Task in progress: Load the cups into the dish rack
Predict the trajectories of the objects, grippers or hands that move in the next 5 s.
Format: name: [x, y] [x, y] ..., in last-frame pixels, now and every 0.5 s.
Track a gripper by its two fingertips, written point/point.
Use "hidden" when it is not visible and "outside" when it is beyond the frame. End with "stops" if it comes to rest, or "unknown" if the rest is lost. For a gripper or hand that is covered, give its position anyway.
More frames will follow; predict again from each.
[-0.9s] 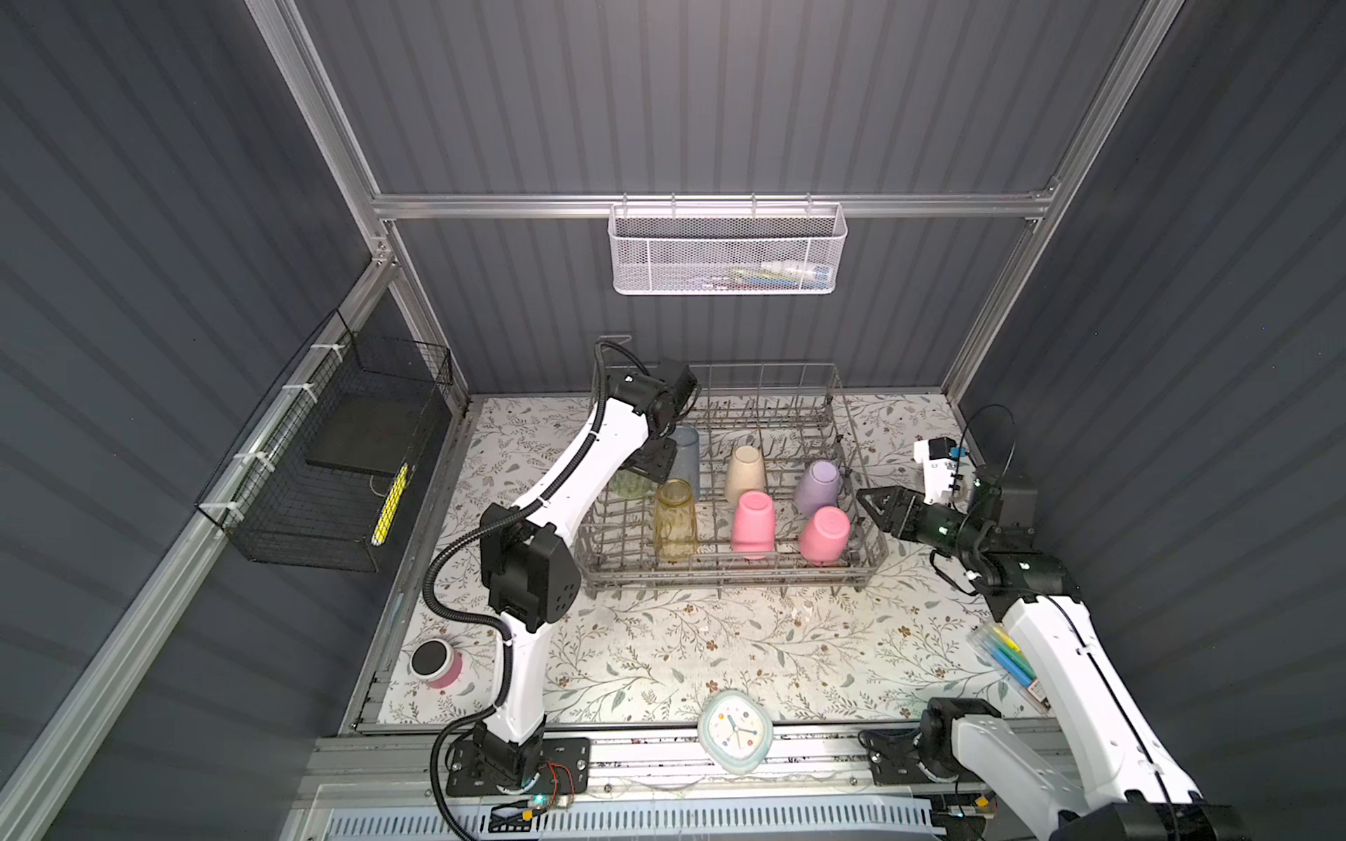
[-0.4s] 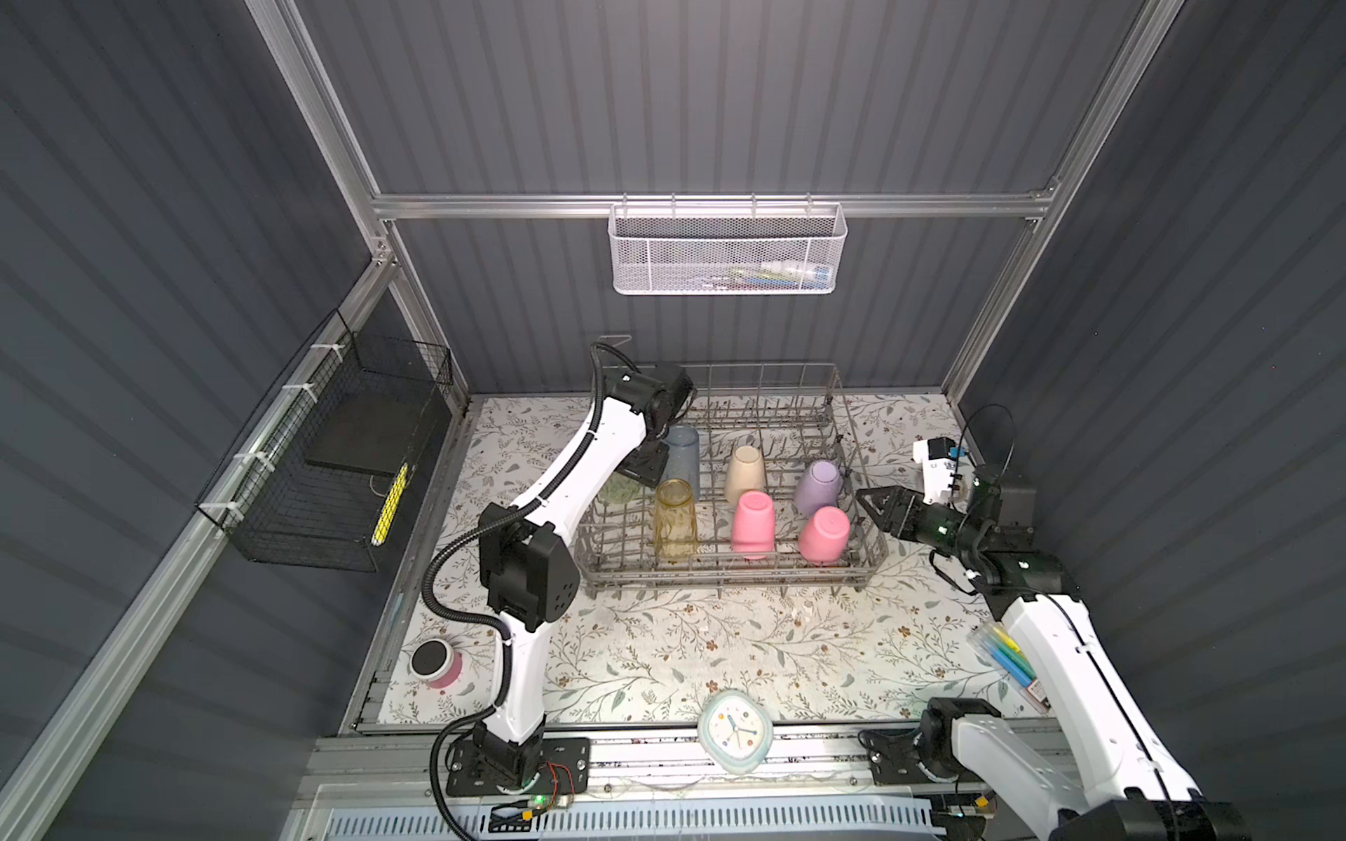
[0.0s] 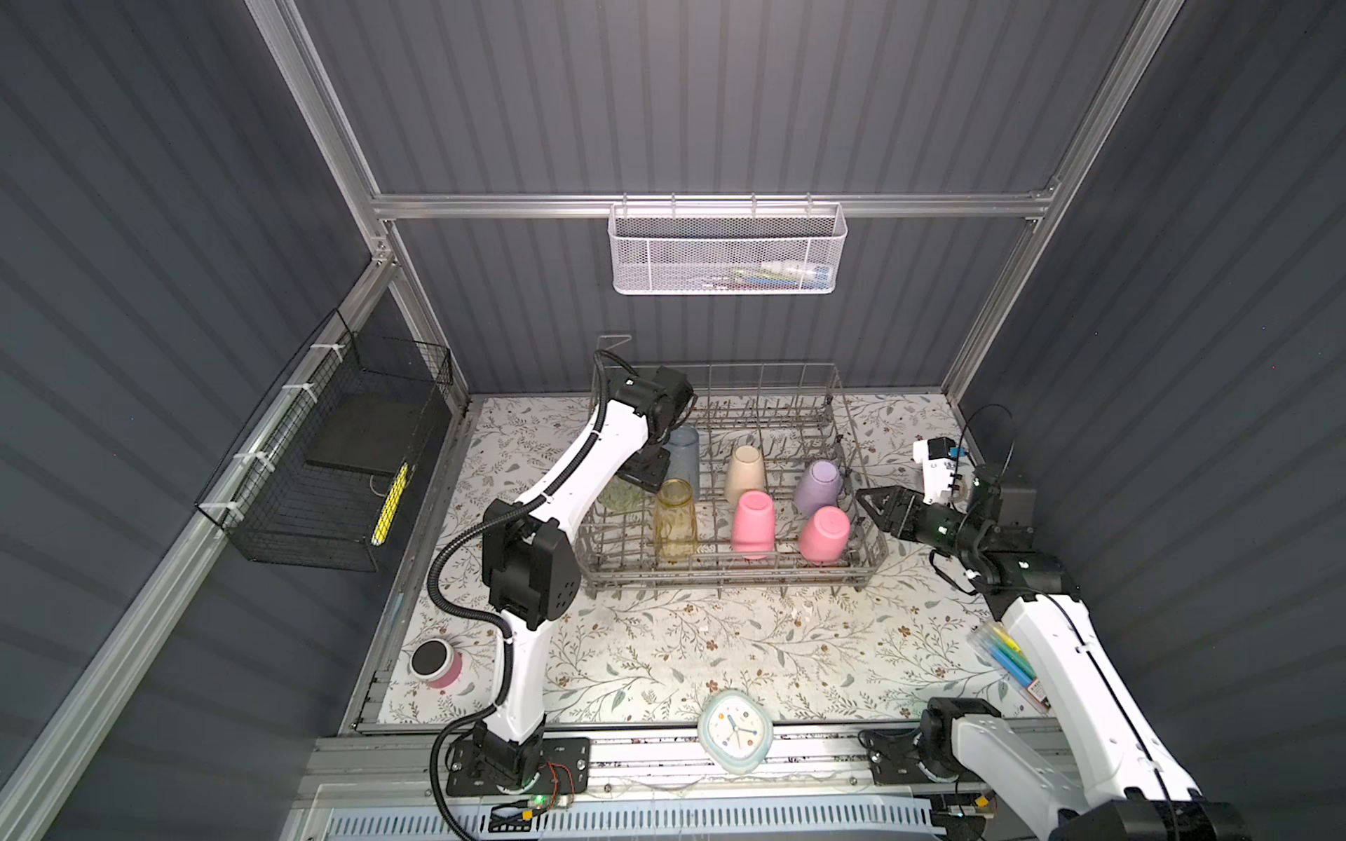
robot's left gripper: [609, 471]/[644, 487] [609, 479]/[643, 494] [608, 477]/[644, 493] [607, 475]/[644, 491] [606, 472]/[642, 488] [601, 465]/[640, 483] [598, 460]/[638, 477] [605, 448]/[646, 463] [585, 413]/[639, 424] [478, 437]/[538, 424] [441, 486]/[494, 460]
robot's right gripper: [858, 493]/[873, 497] [858, 494]/[873, 497] [858, 494]/[873, 497] [857, 494]/[873, 497] [857, 493]/[873, 497] [857, 493]/[873, 497] [857, 493]/[872, 497] [857, 494]/[872, 497] [858, 493]/[873, 497] [893, 458]/[925, 466] [907, 461]/[952, 474]

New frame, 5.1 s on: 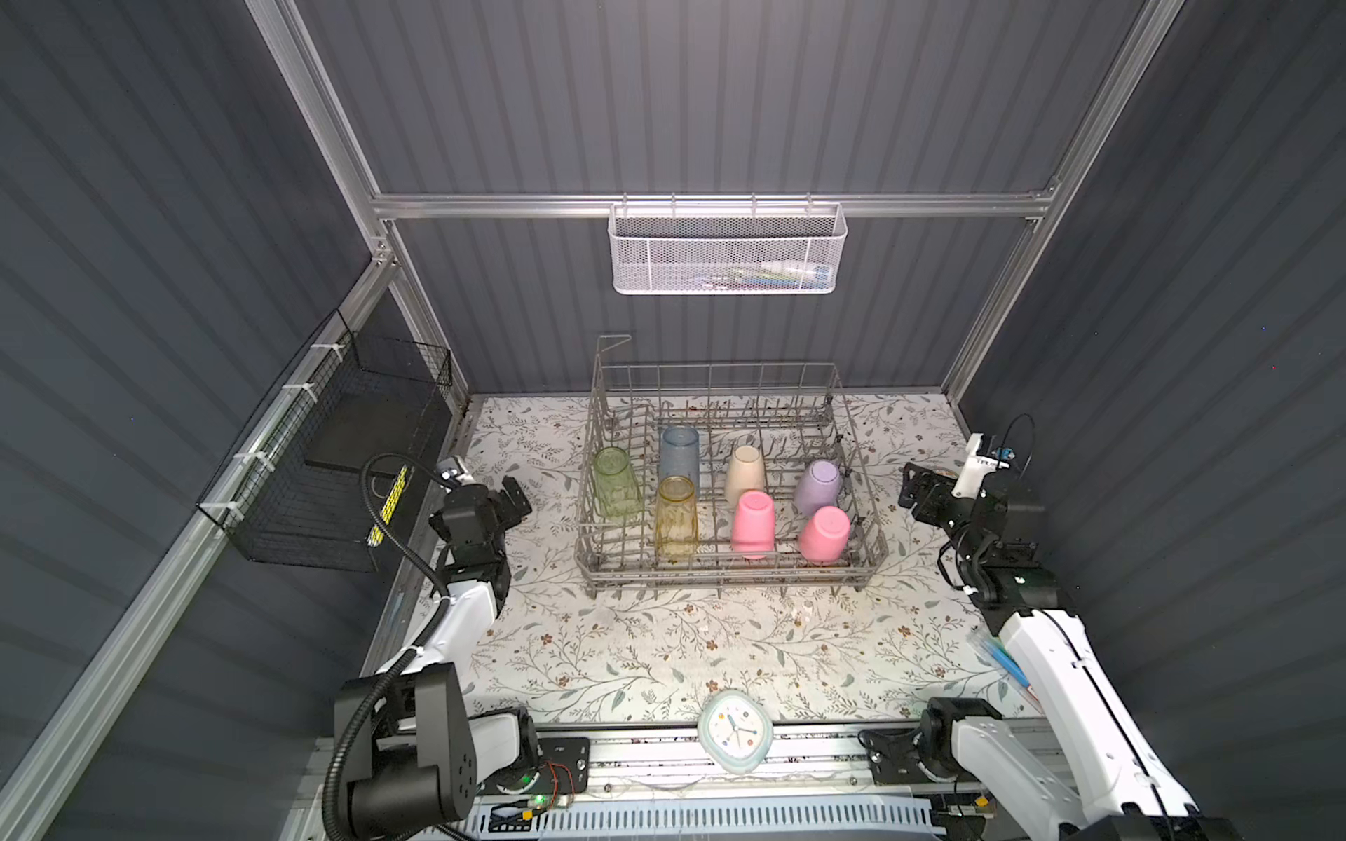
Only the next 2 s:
robot's left gripper: [455, 505]/[506, 482] [490, 519]/[537, 504] [510, 514]/[557, 505] [525, 512]/[572, 508] [524, 512]/[572, 508]
robot's right gripper: [908, 467]/[954, 481] [904, 478]/[951, 492] [891, 499]/[936, 509] stops

